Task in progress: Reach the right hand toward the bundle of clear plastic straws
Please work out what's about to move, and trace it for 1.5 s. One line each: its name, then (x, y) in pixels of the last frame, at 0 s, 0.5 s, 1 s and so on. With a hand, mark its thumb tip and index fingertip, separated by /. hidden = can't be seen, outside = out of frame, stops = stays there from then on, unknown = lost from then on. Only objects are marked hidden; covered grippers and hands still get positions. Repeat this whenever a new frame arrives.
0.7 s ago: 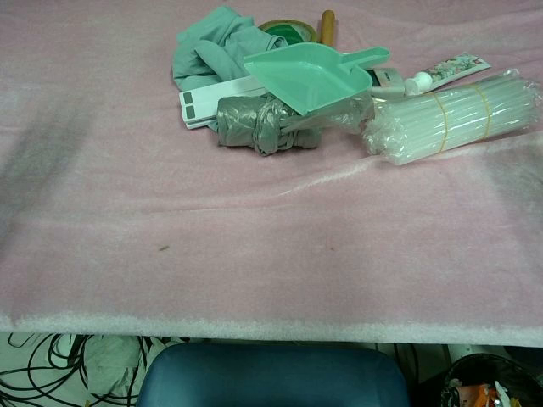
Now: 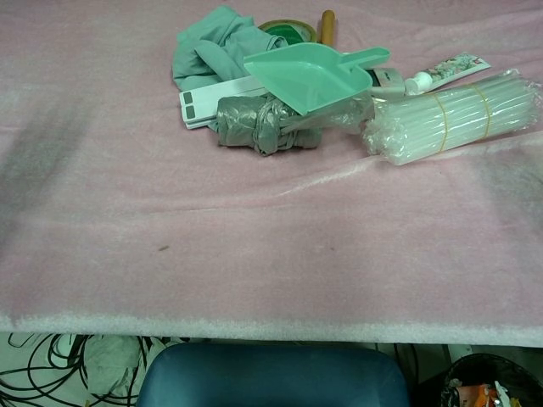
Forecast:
right robot hand: outside outside (493, 143)/(447, 55) (454, 153)/(425, 97)

